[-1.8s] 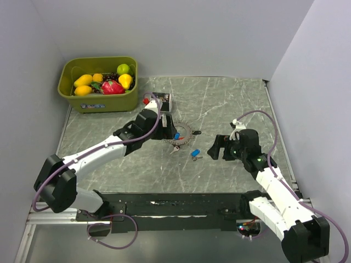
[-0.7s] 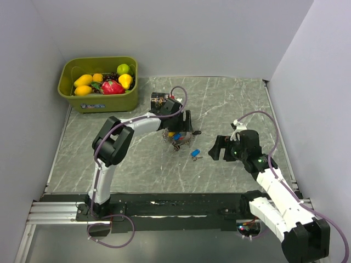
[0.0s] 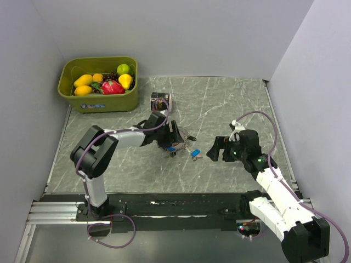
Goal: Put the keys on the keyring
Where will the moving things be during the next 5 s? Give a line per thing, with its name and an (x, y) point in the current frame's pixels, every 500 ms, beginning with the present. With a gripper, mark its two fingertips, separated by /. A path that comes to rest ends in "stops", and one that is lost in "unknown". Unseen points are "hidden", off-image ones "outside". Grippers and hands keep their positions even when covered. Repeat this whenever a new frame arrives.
large metal keyring with tagged keys: (173, 140) (164, 153) stops
robot's left gripper: (171, 146)/(183, 142) (162, 157)/(175, 152) (158, 135)/(172, 130) (133, 149)/(145, 140) (137, 157)/(148, 148) (143, 155)/(155, 149) (145, 155)/(156, 151) (145, 155)/(154, 152) (140, 154)/(152, 152) (142, 150)/(155, 149) (146, 154)/(159, 155)
robot's right gripper: (207, 154)/(222, 153) (206, 155)/(220, 154) (203, 153)/(217, 152) (188, 154)/(202, 150) (181, 152)/(194, 149) (178, 151)/(189, 149) (174, 157)/(183, 155) (169, 163)/(178, 161) (165, 168)/(173, 166) (173, 153)/(182, 150) (183, 156)/(193, 154)

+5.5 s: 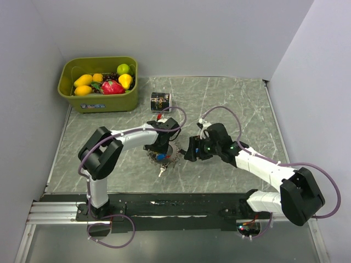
large metal keyring with tagged keys: (164, 151) (164, 151) (164, 151) (164, 151) (164, 152) (163, 153) (164, 154) (165, 154) (167, 159) stops
robot's left gripper: (147, 150)/(159, 152) (148, 141)/(164, 143) (134, 153)/(147, 147) (144, 159)/(154, 150) (148, 148)/(158, 141) (142, 141)/(155, 135) (142, 161)/(153, 155) (151, 160)/(160, 155) (152, 153)/(160, 150) (155, 143)/(164, 140) (141, 151)/(154, 147)
robot's right gripper: (185, 157)/(195, 155) (185, 157)/(196, 154) (177, 147)/(188, 145) (172, 149)/(183, 147) (171, 160)/(181, 159) (168, 162)/(178, 159) (170, 152)/(181, 151) (174, 149)/(178, 149) (179, 159)/(179, 159) (179, 159)/(181, 159) (179, 154)/(181, 153)

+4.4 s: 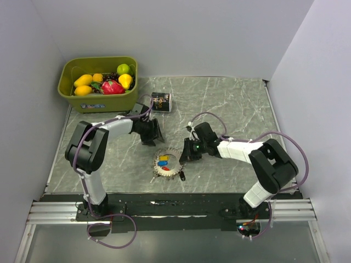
large metal keyring with tagged keys: (168, 162) (169, 160) (171, 161) (174, 161) (175, 161) (175, 161) (175, 161) (176, 159) (176, 159) (176, 157) (176, 155)
robot's left gripper: (155, 145)/(164, 142) (145, 145)/(157, 142) (144, 165)/(155, 160) (155, 163)/(164, 158) (159, 155)/(169, 151) (165, 144)/(174, 140) (150, 151)/(160, 147) (157, 172)/(166, 169) (165, 177)/(174, 173) (166, 173)/(175, 169) (161, 161)/(170, 157)
robot's right gripper: (180, 161)/(181, 161) (180, 154)/(182, 154) (178, 157)/(186, 156) (179, 159)/(189, 158) (173, 165)/(182, 164) (165, 165)/(174, 164) (168, 151)/(178, 149) (178, 151)/(188, 151) (177, 151)/(186, 151) (178, 155)/(187, 156) (174, 160)/(183, 161)

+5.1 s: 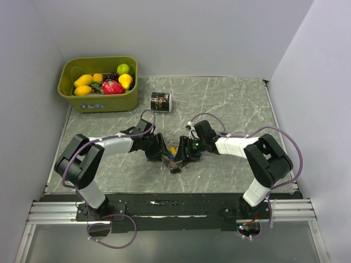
robot's left gripper: (161, 160)/(169, 156) (159, 153)/(169, 150) (155, 153)/(165, 151) (159, 159)/(166, 158) (168, 166)/(174, 165) (170, 161)/(177, 161) (170, 162)/(177, 161) (171, 161)/(177, 160) (170, 164)/(177, 164) (170, 165)/(175, 165) (174, 166)/(174, 166)
robot's right gripper: (174, 160)/(182, 162) (175, 157)/(184, 157) (175, 158)/(183, 155) (169, 157)/(175, 154) (169, 158)/(174, 155) (177, 152)/(183, 151) (178, 151)/(184, 150) (179, 153)/(185, 152) stops

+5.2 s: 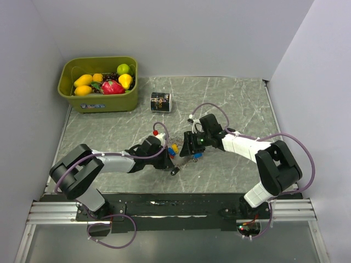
large metal keyring with tagged keys: (178, 152) (176, 152) (173, 154) (174, 158) (176, 161) (179, 162) (184, 166) (178, 164) (176, 159) (184, 160) (189, 154)
robot's left gripper: (174, 166)/(174, 166) (172, 151)/(172, 151) (169, 147)/(169, 147) (171, 152)/(171, 152) (175, 151)/(175, 151) (177, 153)/(177, 153) (178, 152)/(178, 152) (179, 151)/(179, 152) (170, 132)/(175, 146) (176, 132)/(178, 142) (181, 135)/(181, 143)
robot's right gripper: (180, 155)/(186, 154) (180, 152)/(190, 147) (184, 151)/(192, 141) (183, 153)/(187, 141) (180, 152)/(183, 142) (179, 150)/(181, 142) (179, 150)/(180, 146) (179, 151)/(179, 151) (182, 147)/(182, 147) (186, 143)/(186, 143) (191, 139)/(191, 139)

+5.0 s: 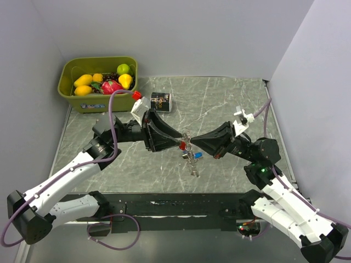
large metal keyring with tagged keys: (190, 153) (190, 151) (190, 152) (188, 151) (185, 150) (177, 153) (168, 154) (164, 154) (165, 159) (172, 166) (172, 172)
robot's left gripper: (181, 135)/(181, 142) (187, 135)/(187, 140) (190, 135)/(190, 137) (190, 135)/(190, 135) (186, 136)/(186, 136) (177, 140)/(177, 140) (166, 142)/(166, 142) (162, 142)/(162, 142) (166, 145)/(166, 145) (171, 158)/(171, 158) (168, 161)/(168, 161)
robot's right gripper: (191, 139)/(191, 139) (193, 136)/(193, 136) (193, 136)/(193, 136) (192, 135)/(192, 135) (196, 143)/(200, 127) (195, 144)/(202, 129) (194, 149)/(202, 135) (194, 149)/(203, 137) (194, 147)/(205, 137) (195, 146)/(209, 142) (194, 154)/(208, 151)

